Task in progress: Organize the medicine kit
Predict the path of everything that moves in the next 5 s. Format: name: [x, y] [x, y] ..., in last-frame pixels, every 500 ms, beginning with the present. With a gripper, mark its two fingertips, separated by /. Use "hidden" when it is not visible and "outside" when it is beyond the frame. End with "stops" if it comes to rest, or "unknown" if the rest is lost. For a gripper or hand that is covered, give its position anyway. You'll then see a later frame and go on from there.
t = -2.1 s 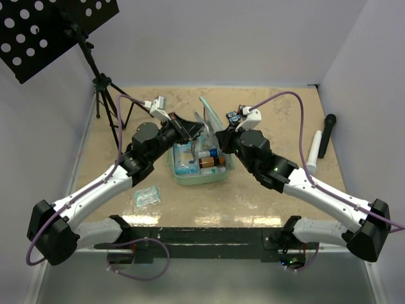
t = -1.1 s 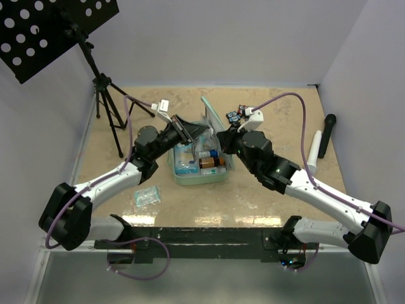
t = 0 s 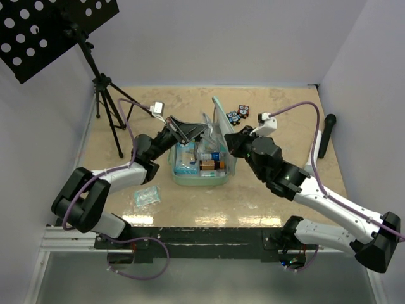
clear plastic pouch: [211, 130] [213, 128] [215, 127] [217, 125] [218, 120] [221, 116] [227, 117] [227, 120] hidden hidden hidden
robot's left gripper: [206, 125]/[206, 125] [209, 119]/[209, 119] [213, 122]/[213, 122] [214, 124]/[214, 124] [213, 121]/[213, 121] [216, 112]/[216, 112] [224, 112]/[224, 112] [226, 114]/[226, 114] [221, 114]/[226, 113] [203, 103]/[210, 103] [143, 145]/[165, 136]
robot's right gripper: [226, 136]/[228, 136] [224, 138]/[231, 139] [228, 130]/[241, 132] [225, 119]/[240, 121] [235, 116]/[238, 116] [235, 116]/[238, 116] [235, 116]/[237, 116] [234, 116]/[236, 117] [234, 116]/[236, 117] [234, 117]/[236, 117] [231, 118]/[233, 118]

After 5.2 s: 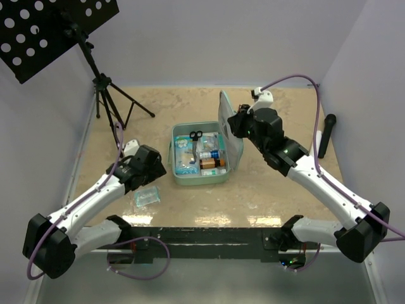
small teal-edged packet: [147, 196] [147, 196] [149, 193] [152, 191] [156, 166] [180, 132] [211, 118] [220, 119] [222, 119] [224, 115] [227, 122]
robot's left gripper: [140, 181]/[160, 170] [139, 195]/[157, 183] [144, 195]/[158, 187] [152, 191]/[152, 191] [154, 161]/[154, 161] [184, 129]/[184, 129] [215, 114]/[215, 114] [222, 127]/[222, 127] [222, 122]/[222, 122] [225, 115]/[225, 115] [225, 123]/[226, 124]

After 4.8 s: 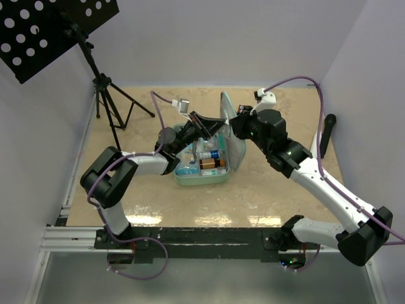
small teal-edged packet: [226, 119] [228, 126] [228, 126] [229, 128] hidden hidden hidden hidden hidden hidden hidden
robot's left gripper: [226, 120]/[226, 120] [220, 117]/[225, 124] [216, 116]/[221, 124] [227, 120]/[229, 123] [231, 126]/[232, 128] [220, 114]/[224, 117] [228, 123]/[228, 124] [236, 135]/[236, 135] [227, 131]/[227, 131] [211, 119]/[220, 121] [162, 117]/[179, 117]
robot's right gripper: [231, 121]/[233, 121] [231, 121]/[233, 121] [231, 121]/[233, 121] [231, 121]/[233, 121] [232, 121]/[234, 121] [232, 120]/[234, 120] [232, 120]/[234, 120] [232, 120]/[234, 121] [232, 121]/[234, 121] [232, 121]/[234, 121] [209, 126]/[211, 125]

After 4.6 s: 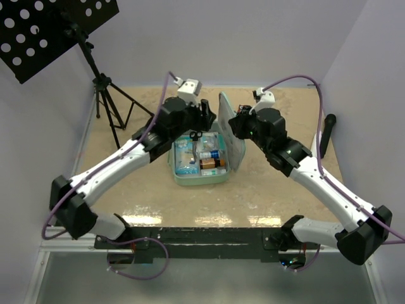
mint green medicine kit case: [208, 146] [201, 151] [198, 152] [198, 152] [199, 153] [199, 153] [200, 150] [200, 150] [198, 150] [195, 150] [193, 149]
robot's left gripper: [202, 112]/[215, 115] [160, 130]/[178, 130] [149, 151]/[166, 148] [144, 152]/[165, 147] [160, 157]/[178, 153] [168, 164]/[185, 161] [166, 151]/[184, 148] [163, 139]/[180, 136] [158, 157]/[174, 153] [161, 157]/[177, 153] [164, 143]/[180, 139]
robot's right gripper: [230, 121]/[232, 121] [200, 129]/[202, 128] [180, 139]/[190, 137] [182, 138]/[200, 134] [209, 144]/[213, 143] [225, 145]/[238, 145] [228, 151]/[241, 152] [236, 148]/[247, 149] [231, 155]/[241, 156] [216, 167]/[227, 166] [222, 163]/[232, 162]

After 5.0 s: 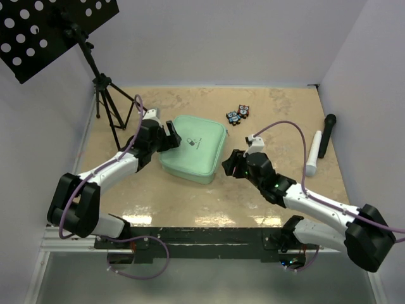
mint green medicine kit case: [193, 149] [193, 149] [193, 148] [192, 147] [191, 145] [189, 143] stops
robot's left gripper: [163, 142]/[180, 138] [163, 141]/[179, 138] [163, 140]/[180, 137] [168, 144]/[184, 142] [166, 136]/[183, 135] [165, 134]/[181, 133] stops
robot's right gripper: [222, 163]/[233, 162] [214, 173]/[224, 170] [211, 178]/[220, 174] [210, 176]/[220, 173] [204, 172]/[214, 168] [203, 166]/[212, 162] [200, 165]/[208, 161] [204, 168]/[213, 163] [204, 167]/[220, 159] [200, 175]/[212, 165] [201, 175]/[209, 169]

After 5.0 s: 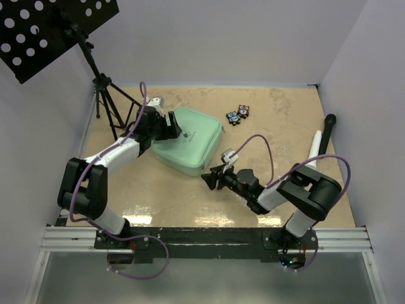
robot's left gripper: [165, 132]/[181, 130] [165, 132]/[180, 130] [165, 132]/[180, 130] [165, 132]/[181, 131] [165, 132]/[180, 131] [165, 132]/[180, 131] [166, 132]/[181, 130] [160, 131]/[176, 129] [151, 152]/[167, 146] [160, 164]/[170, 156] [166, 158]/[172, 154]
robot's right gripper: [201, 174]/[209, 168] [200, 173]/[206, 168] [198, 170]/[203, 166] stops

